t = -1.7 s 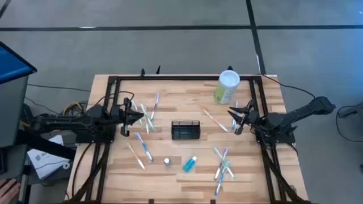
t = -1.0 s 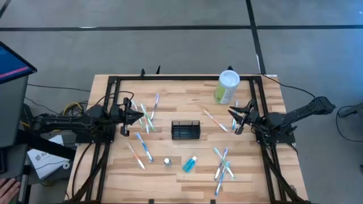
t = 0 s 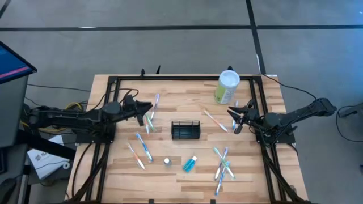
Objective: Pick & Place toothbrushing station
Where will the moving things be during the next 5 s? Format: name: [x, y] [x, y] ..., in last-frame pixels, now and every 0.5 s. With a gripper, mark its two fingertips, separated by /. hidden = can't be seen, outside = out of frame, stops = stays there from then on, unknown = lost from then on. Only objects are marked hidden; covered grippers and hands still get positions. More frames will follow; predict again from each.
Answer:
mint green toothbrush: [147, 117] [147, 117] [147, 117] [147, 117] [147, 117] [148, 117] [148, 117] [147, 117] [143, 118] [148, 113] [155, 112]
light green toothbrush: [137, 113] [137, 113] [137, 113] [137, 113] [138, 113] [138, 114] [138, 114] [135, 113] [129, 110] stops
orange and white toothbrush: [146, 120] [146, 120] [146, 120] [146, 120] [146, 120] [146, 120] [146, 120] [144, 119] [138, 116] stops
robot's left gripper: [152, 102]/[153, 104] [151, 100]/[153, 102] [145, 102]/[148, 103] [143, 102]/[146, 102] [140, 106]/[143, 106] [139, 110]/[143, 111] [141, 109]/[147, 110] [145, 108]/[147, 108] [146, 108]/[146, 108] [149, 103]/[149, 103] [158, 102]/[158, 102]

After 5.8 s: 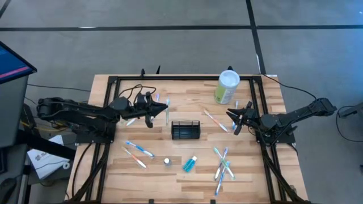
mint green toothbrush: [167, 112] [170, 113] [172, 114] [174, 116] [177, 119] [177, 121] [176, 122] [176, 123] stops
robot's left gripper: [168, 106]/[168, 106] [171, 107]/[171, 107] [171, 107]/[171, 107] [174, 110]/[174, 110] [178, 112]/[178, 112] [178, 117]/[178, 117] [177, 117]/[177, 117] [177, 119]/[178, 119] [177, 118]/[178, 120] [176, 114]/[177, 119] [164, 106]/[166, 109]

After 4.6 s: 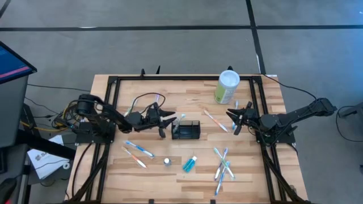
purple toothbrush: [155, 107] [155, 107] [155, 107] [155, 107] [155, 107] [155, 107] [155, 107] [155, 107] [155, 106] [156, 103] [161, 100]
robot's left gripper: [175, 113]/[176, 117] [161, 105]/[163, 107] [156, 101]/[158, 103] [157, 102]/[159, 103] [154, 100]/[157, 102] [153, 99]/[156, 100] [153, 100]/[156, 101] [153, 102]/[157, 103] [155, 102]/[156, 102] [158, 99]/[158, 99] [162, 96]/[162, 96]

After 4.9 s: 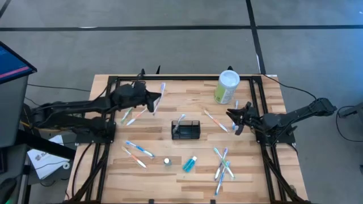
purple toothbrush: [159, 99] [171, 108] [183, 117] [188, 122] [189, 123] [190, 124] [190, 122] [190, 123] [190, 124] [196, 122] [198, 119]
robot's left gripper: [161, 95]/[161, 95] [170, 108]/[170, 108] [185, 116]/[185, 116] [193, 121]/[193, 121] stops
robot's right gripper: [226, 111]/[227, 109] [228, 113]/[228, 110] [216, 113]/[217, 110] [203, 114]/[204, 111] [193, 121]/[193, 117] [196, 123]/[196, 118] [195, 119]/[195, 114] [192, 120]/[192, 119] [192, 121]/[192, 120] [196, 119]/[196, 119] [198, 114]/[198, 114]

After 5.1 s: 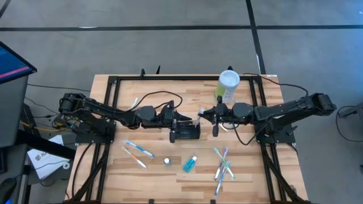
purple toothbrush: [199, 118] [198, 119] [195, 121] [193, 123] stops
robot's left gripper: [192, 120]/[192, 122] [192, 120]/[192, 122] [192, 120]/[192, 123] [192, 121]/[192, 123] [192, 121]/[192, 123] [192, 121]/[192, 123] [192, 122]/[192, 124] [188, 132]/[188, 134] [174, 153]/[173, 156] [171, 161]/[170, 166] [172, 157]/[171, 165]
robot's right gripper: [198, 114]/[198, 114] [197, 114]/[197, 113] [193, 117]/[193, 117] [191, 120]/[191, 119] [191, 120]/[192, 118] [191, 121]/[192, 116] [193, 119]/[194, 113] [197, 123]/[198, 117] [200, 132]/[200, 127] [202, 145]/[202, 138] [203, 145]/[202, 139]

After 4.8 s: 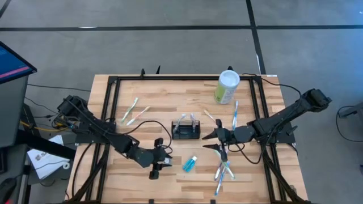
small blue mouthwash bottle: [167, 162] [167, 162] [168, 162] [168, 162] [168, 162] [170, 160] [175, 152] [179, 141] [181, 132] [182, 127] [183, 128]
robot's left gripper: [172, 158]/[171, 165] [170, 155]/[170, 163] [167, 155]/[167, 163] [168, 158]/[168, 164] [170, 160]/[170, 164] [171, 159]/[171, 163] [173, 148]/[173, 152] [181, 135]/[181, 139] [182, 127]/[182, 131] [182, 123]/[183, 126] [185, 122]/[186, 125]

